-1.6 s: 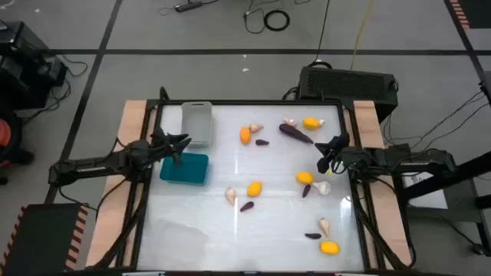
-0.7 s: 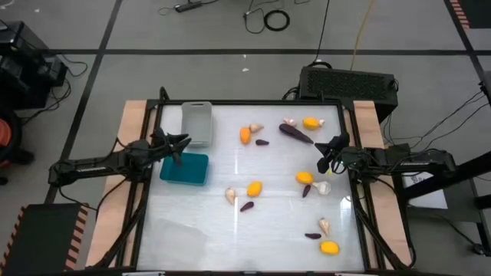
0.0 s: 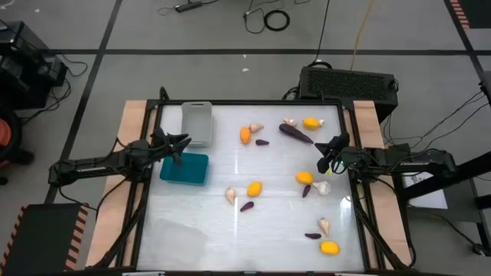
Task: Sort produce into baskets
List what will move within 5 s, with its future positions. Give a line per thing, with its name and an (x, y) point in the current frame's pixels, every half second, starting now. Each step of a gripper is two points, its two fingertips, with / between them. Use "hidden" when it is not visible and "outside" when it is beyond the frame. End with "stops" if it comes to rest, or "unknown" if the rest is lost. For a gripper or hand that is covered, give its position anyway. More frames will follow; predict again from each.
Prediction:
robot's left gripper: (189, 136)/(191, 140) (189, 136)/(191, 140) (189, 136)/(191, 140) (189, 136)/(191, 140) (189, 136)/(191, 140) (190, 137)/(192, 141) (188, 133)/(190, 136) (188, 125)/(191, 131) (194, 117)/(201, 131) stops
robot's right gripper: (315, 145)/(315, 144) (315, 145)/(315, 144) (315, 145)/(315, 144) (315, 145)/(315, 144) (315, 144)/(315, 144) (314, 143)/(314, 143) (315, 127)/(315, 127) (296, 133)/(300, 127) (293, 150)/(299, 138) (298, 174)/(303, 160) (304, 182)/(308, 168)

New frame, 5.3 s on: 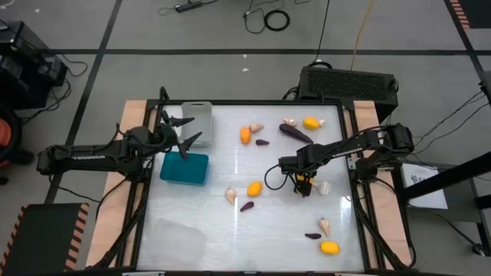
yellow lemon: (305, 178) (304, 177) (242, 139) (225, 133) (208, 127) (197, 136) (193, 132) stops
robot's left gripper: (195, 118)/(202, 132) (195, 119)/(202, 133) (171, 105)/(184, 113) (179, 109)/(190, 118) (167, 106)/(180, 112) (171, 109)/(183, 116) (176, 112)/(187, 119) stops
robot's right gripper: (303, 184)/(307, 171) (300, 180)/(302, 174) (236, 142)/(239, 135) (203, 123)/(207, 117) (195, 123)/(199, 116) (199, 126)/(204, 113) (230, 126)/(238, 115) (239, 131)/(248, 123) (239, 133)/(250, 126) stops

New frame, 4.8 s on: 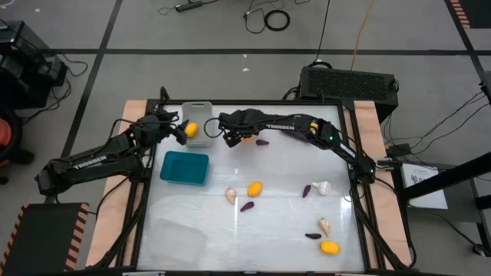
orange mango: (246, 134) (244, 136) (241, 137) (239, 138) (242, 139) (242, 140) (241, 139) (232, 134) (221, 132) (210, 130) (202, 130)
robot's right gripper: (239, 135)/(251, 129) (244, 137)/(254, 131) (242, 136)/(246, 132) (232, 131)/(235, 128) (235, 132)/(246, 124) (235, 141)/(249, 132) (237, 144)/(246, 138) (223, 136)/(231, 130) (211, 122)/(217, 116) (199, 127)/(205, 119) (197, 129)/(206, 117)

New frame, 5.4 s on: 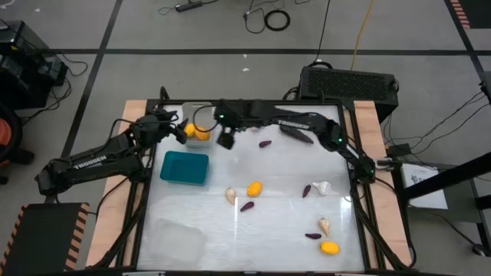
yellow lemon: (255, 189) (255, 189) (255, 189) (255, 189) (255, 189) (255, 189) (255, 187) hidden (196, 128) (193, 115) (199, 112)
robot's right gripper: (224, 133)/(232, 119) (255, 154)/(260, 139) (257, 183)/(250, 168) (259, 186)/(250, 173) (259, 194)/(249, 182) (260, 193)/(251, 181) (258, 190)/(253, 184) (240, 170)/(236, 163) (196, 134)/(195, 125) (192, 118)/(194, 110) (197, 116)/(202, 107)

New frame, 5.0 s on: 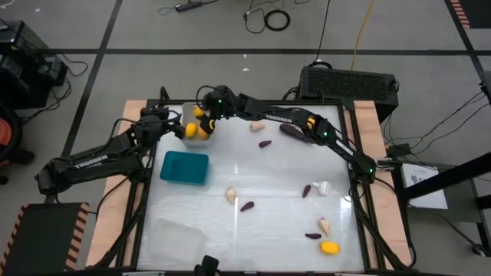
yellow lemon: (311, 123) (311, 123) (311, 123) (311, 123) (311, 123) (311, 122) (311, 122) (309, 114) (269, 102) (241, 108) (221, 122)
robot's right gripper: (197, 116)/(202, 107) (200, 116)/(206, 104) (255, 120)/(259, 108) (288, 110)/(296, 99) (304, 123)/(308, 111) (309, 127)/(314, 116) (310, 131)/(314, 121) (308, 120)/(310, 115) (269, 102)/(273, 97) (216, 113)/(219, 108) (198, 122)/(201, 118)

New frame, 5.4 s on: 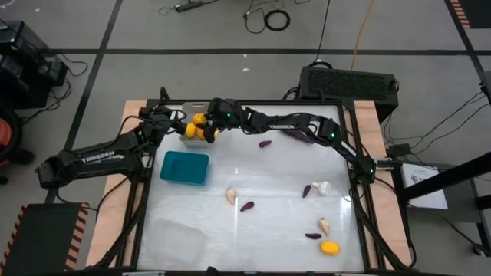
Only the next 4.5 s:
robot's left gripper: (164, 105)/(177, 111) (165, 105)/(178, 111) (177, 108)/(189, 115) (186, 111)/(196, 120) (201, 119)/(207, 129) (208, 125)/(212, 137) stops
robot's right gripper: (196, 123)/(200, 116) (195, 128)/(199, 120) (212, 145)/(215, 136) (256, 187)/(260, 176) (284, 224)/(291, 212) (313, 256)/(322, 244) (328, 255)/(335, 242) (328, 252)/(334, 240) (328, 251)/(332, 241) (323, 248)/(326, 241)

